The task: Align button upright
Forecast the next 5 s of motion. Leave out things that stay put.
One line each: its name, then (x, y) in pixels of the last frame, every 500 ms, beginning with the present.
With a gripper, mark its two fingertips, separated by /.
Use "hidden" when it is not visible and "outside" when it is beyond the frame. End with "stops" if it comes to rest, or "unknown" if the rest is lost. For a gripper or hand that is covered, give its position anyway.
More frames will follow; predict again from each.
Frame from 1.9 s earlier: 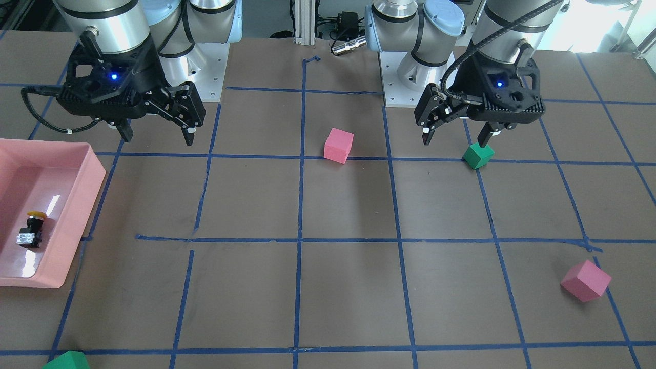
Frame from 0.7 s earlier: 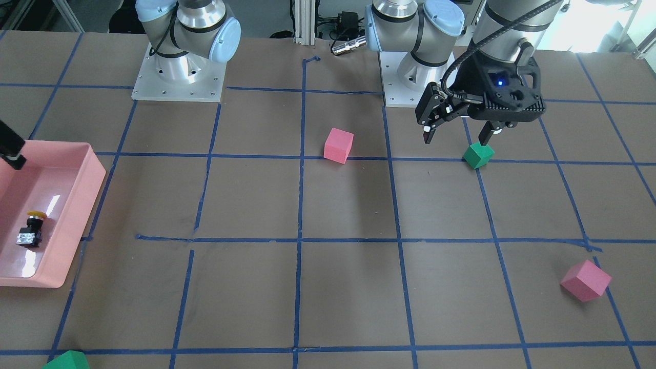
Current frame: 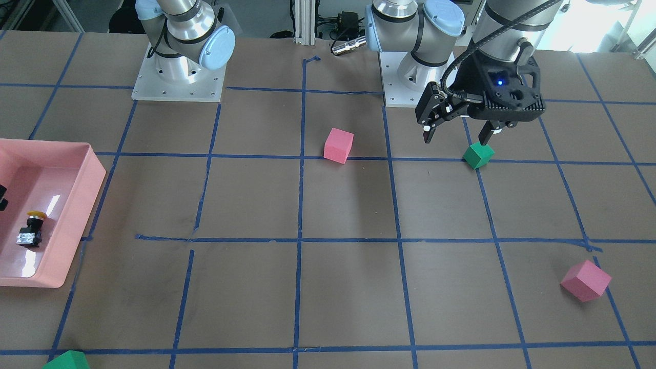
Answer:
yellow-capped black push button: (32, 230) (32, 230) (32, 230) (32, 230) (32, 230) (32, 230) (32, 230) (32, 230) (32, 230) (28, 225) (21, 216)
robot's right gripper: (3, 207)/outside (34, 216)/outside (38, 220)/outside (42, 227)/(1, 224) (40, 235)/outside (47, 237)/(6, 238) (49, 237)/(8, 239) (50, 237)/(10, 238) (51, 237)/(11, 238) (50, 236)/(16, 237) (42, 226)/(25, 227)

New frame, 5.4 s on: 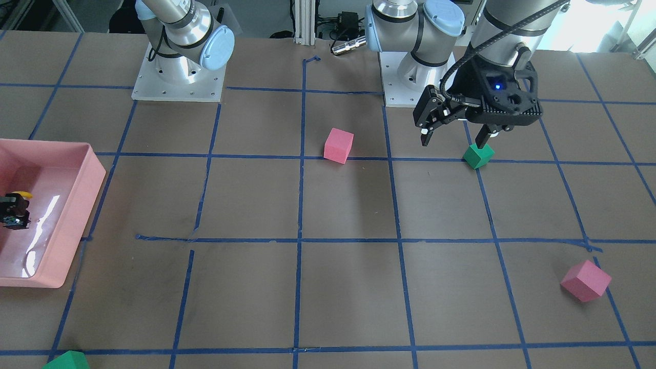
yellow-capped black push button: (15, 209) (1, 198) (67, 211) (142, 227) (186, 237) hidden hidden hidden hidden (309, 236) (309, 236)
robot's right gripper: (26, 218)/(8, 219) outside (13, 218)/outside (115, 225)/(92, 227) (243, 242)/(224, 242) (310, 250)/(293, 252) (320, 244)/(304, 246) (318, 241)/(302, 243) (319, 237)/(299, 239) (304, 225)/(264, 228) (187, 190)/(138, 190)

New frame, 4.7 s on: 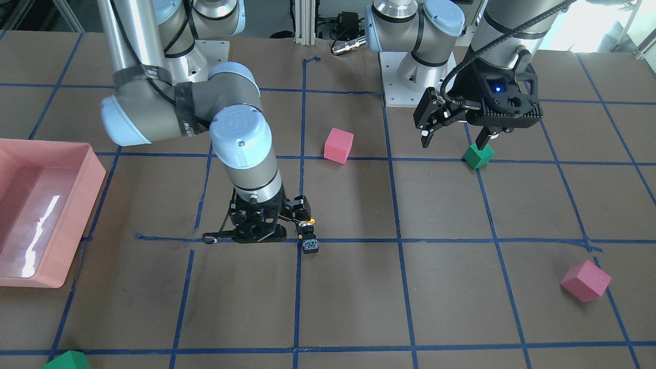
robot's left gripper: (476, 149)/(426, 148) (478, 155)/(428, 153) (477, 156)/(427, 154) (458, 156)/(411, 158) (402, 173)/(359, 177) (362, 196)/(323, 202) (332, 204)/(296, 207) (323, 215)/(290, 216) (319, 226)/(289, 226) (321, 231)/(297, 231) (318, 238)/(305, 238)
robot's right gripper: (266, 217)/(223, 219) (161, 162)/(107, 161) (172, 117)/(113, 115) (179, 118)/(121, 116) (178, 125)/(121, 123) stops

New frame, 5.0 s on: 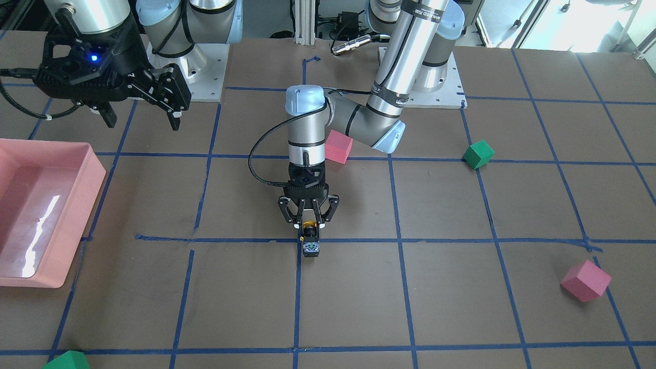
yellow-capped black push button: (310, 239) (309, 237) (309, 236) (307, 233) (304, 228) (301, 225) (301, 227) stops
robot's left gripper: (318, 237)/(304, 237) (339, 255)/(324, 256) (336, 239)/(323, 246) (294, 212)/(286, 222) (300, 210)/(295, 222) (300, 215)/(295, 228) (299, 219)/(295, 232) (303, 216)/(295, 239) (325, 215)/(312, 250) (385, 179)/(353, 198) (464, 122)/(415, 128)

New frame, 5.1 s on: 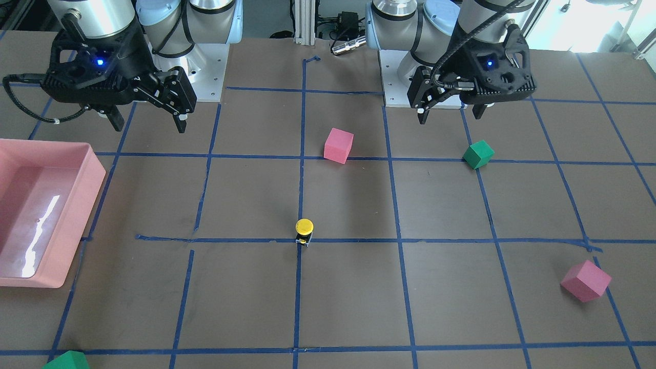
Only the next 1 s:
robot's left gripper: (472, 117)/(422, 122) (482, 125)/(431, 125) (474, 134)/(422, 130)

